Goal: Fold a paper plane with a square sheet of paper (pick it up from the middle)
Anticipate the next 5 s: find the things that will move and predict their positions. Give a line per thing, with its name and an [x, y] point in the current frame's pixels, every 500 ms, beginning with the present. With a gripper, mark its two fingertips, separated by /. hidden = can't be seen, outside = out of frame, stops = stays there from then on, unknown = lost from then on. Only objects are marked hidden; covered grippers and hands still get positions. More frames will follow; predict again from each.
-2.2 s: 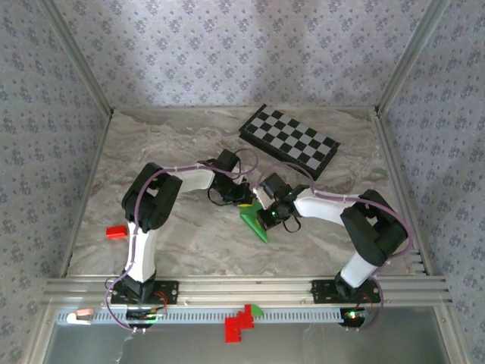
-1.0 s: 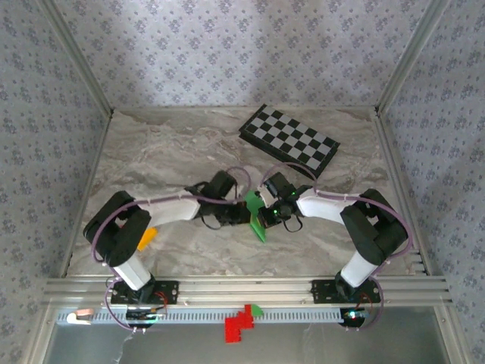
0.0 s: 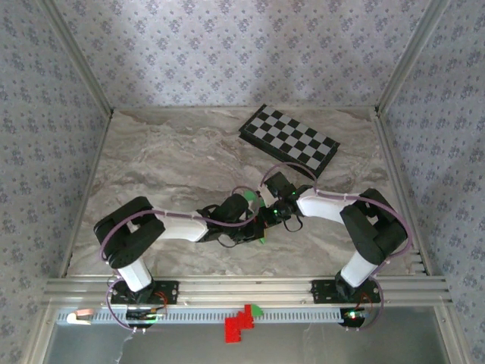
robot's left gripper: [264, 235]/[264, 235] [262, 238]/[262, 238] [263, 239]/[263, 239] [262, 241]/[262, 241] [259, 236]/[259, 236] [256, 235]/[257, 234] [253, 231]/[253, 230] [252, 227]/[253, 227] [250, 228]/[251, 227] [248, 221]/[250, 220] [252, 221]/[253, 220]

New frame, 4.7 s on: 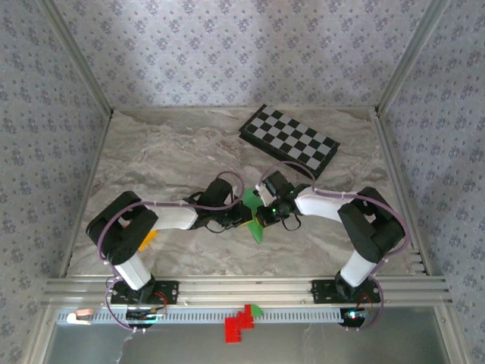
robot's right gripper: [260, 221]/[261, 221] [260, 221]/[261, 221] [259, 221]/[262, 220] [267, 218]/[273, 216] [254, 233]/[258, 232] [253, 237]/[256, 235] [253, 239]/[255, 238] [258, 247]/[259, 247] [257, 237]/[258, 237] [256, 239]/[257, 239] [259, 248]/[260, 248]

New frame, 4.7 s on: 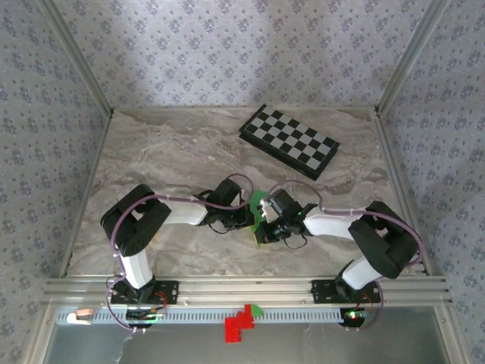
robot's left gripper: [253, 223]/[253, 223] [253, 223]/[253, 223] [253, 223]/[253, 223] [252, 223]/[254, 223] [248, 221]/[252, 220] [246, 220]/[249, 219] [249, 218]/[253, 217] [250, 218]/[254, 217] [249, 218]/[252, 217] [244, 220]/[247, 219] [243, 220]/[247, 218]
robot's right gripper: [257, 240]/[257, 240] [264, 243]/[264, 243] [258, 231]/[259, 231] [258, 231]/[258, 232] [258, 231]/[259, 231] [258, 231]/[258, 231] [258, 231]/[259, 231] [261, 231]/[261, 231] [250, 230]/[252, 230] [247, 234]/[248, 234] [250, 234]/[251, 234]

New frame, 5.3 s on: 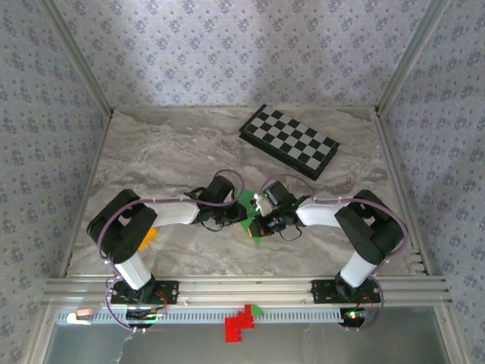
robot's left gripper: [242, 219]/[245, 217] [242, 219]/[245, 218] [240, 216]/[243, 214] [232, 208]/[236, 206] [221, 213]/[230, 210] [227, 221]/[238, 218] [234, 218]/[245, 216] [235, 221]/[247, 218] [235, 221]/[246, 217] [236, 216]/[247, 213] [240, 212]/[249, 209]
robot's right gripper: [251, 234]/[251, 234] [251, 234]/[252, 234] [252, 235]/[252, 235] [253, 235]/[253, 235] [255, 221]/[260, 220] [255, 225]/[259, 224] stops

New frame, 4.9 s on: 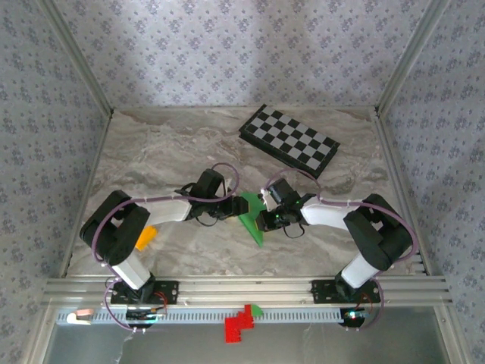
green folded paper: [252, 215] [252, 215] [252, 215] [249, 215] [243, 215] [239, 215] stops
robot's left gripper: [238, 213]/[248, 210] [240, 211]/[247, 209] [243, 212]/[246, 211] [242, 213]/[242, 213] [233, 215]/[233, 214] [230, 218]/[230, 218] [229, 217]/[229, 217] [229, 217]/[229, 217] [230, 216]/[230, 216] [219, 209]/[226, 204] [227, 215]/[229, 214]
robot's right gripper: [259, 226]/[261, 225] [259, 225]/[261, 225] [259, 225]/[261, 225] [257, 224]/[264, 222] [242, 233]/[252, 223] [230, 235]/[240, 225] [235, 232]/[245, 223] [239, 229]/[245, 224] [241, 227]/[243, 225] [249, 226]/[250, 225] [246, 229]/[248, 228]

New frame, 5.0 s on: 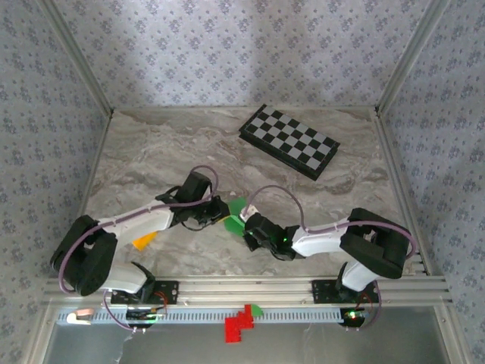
robot's left gripper: [226, 215]/[228, 214] [231, 221]/[231, 221] [231, 225]/[231, 225] [233, 222]/[233, 222] [234, 222]/[234, 222] [234, 221]/[235, 221] [240, 214]/[242, 213] stops

